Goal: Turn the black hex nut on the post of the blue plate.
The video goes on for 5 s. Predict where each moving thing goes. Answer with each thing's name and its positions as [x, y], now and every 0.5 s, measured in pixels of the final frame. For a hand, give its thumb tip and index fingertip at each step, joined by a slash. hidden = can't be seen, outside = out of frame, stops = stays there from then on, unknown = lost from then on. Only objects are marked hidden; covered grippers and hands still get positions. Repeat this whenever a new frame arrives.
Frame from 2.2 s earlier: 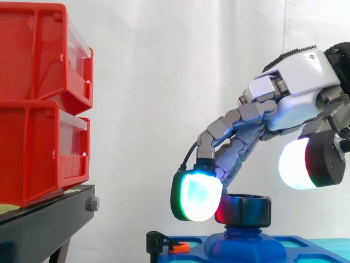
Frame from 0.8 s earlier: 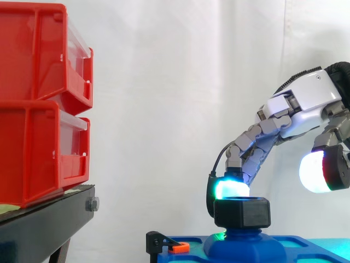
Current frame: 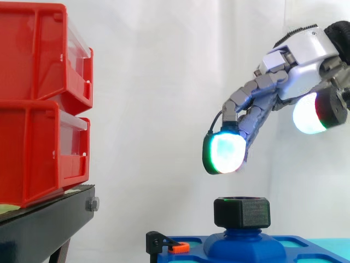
robot hand: [297, 118]/[230, 167] [275, 130]/[203, 188] [276, 147]/[205, 202] [278, 164]/[207, 216] [277, 167]/[208, 213] [280, 170]/[215, 211] [289, 163]/[229, 202] [280, 132]/[220, 170] [266, 128]/[198, 170] [277, 149]/[200, 196] [277, 171]/[199, 214]

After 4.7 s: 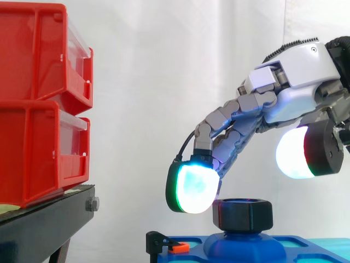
robot hand: [281, 158]/[201, 206] [273, 180]/[197, 222] [262, 199]/[190, 242] [264, 187]/[192, 230] [262, 179]/[191, 222] [266, 182]/[198, 222] [272, 180]/[207, 220] [279, 178]/[215, 216] [281, 163]/[218, 201] [279, 147]/[217, 188] [279, 166]/[213, 211]

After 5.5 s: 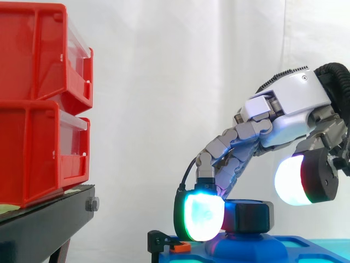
robot hand: [279, 185]/[209, 233] [279, 187]/[209, 232] [278, 189]/[208, 230] [279, 188]/[210, 229] [282, 179]/[218, 220] [283, 166]/[222, 207] [270, 162]/[209, 205] [262, 181]/[194, 227] [270, 191]/[200, 236] [272, 190]/[207, 233] [274, 182]/[213, 225]

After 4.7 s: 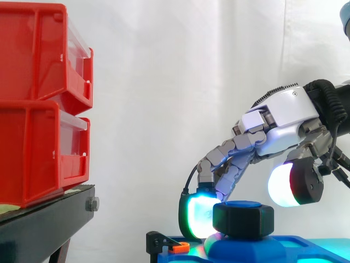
robot hand: [272, 190]/[211, 232] [276, 176]/[215, 220] [279, 163]/[219, 208] [274, 171]/[211, 220] [269, 179]/[202, 231] [272, 185]/[204, 238] [272, 184]/[208, 234] [271, 182]/[208, 230] [270, 173]/[208, 223] [268, 169]/[208, 218] [269, 170]/[211, 215]

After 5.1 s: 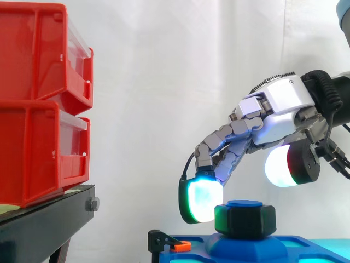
robot hand: [269, 170]/[212, 215] [276, 168]/[222, 212] [272, 167]/[215, 213] [269, 166]/[208, 215] [265, 164]/[201, 217] [265, 173]/[204, 224] [266, 182]/[207, 232] [266, 188]/[209, 237] [265, 185]/[206, 233] [264, 189]/[200, 233] [262, 197]/[201, 237]

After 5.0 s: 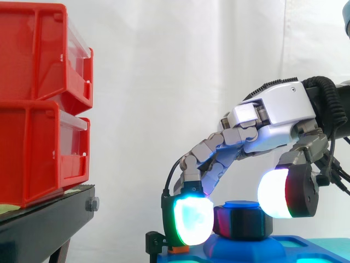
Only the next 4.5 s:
robot hand: [262, 197]/[201, 237] [267, 202]/[203, 237] [272, 207]/[205, 237] [275, 214]/[207, 237] [274, 223]/[208, 236] [275, 224]/[207, 231] [280, 192]/[201, 212] [292, 142]/[208, 180] [324, 78]/[243, 129] [344, 34]/[278, 103]

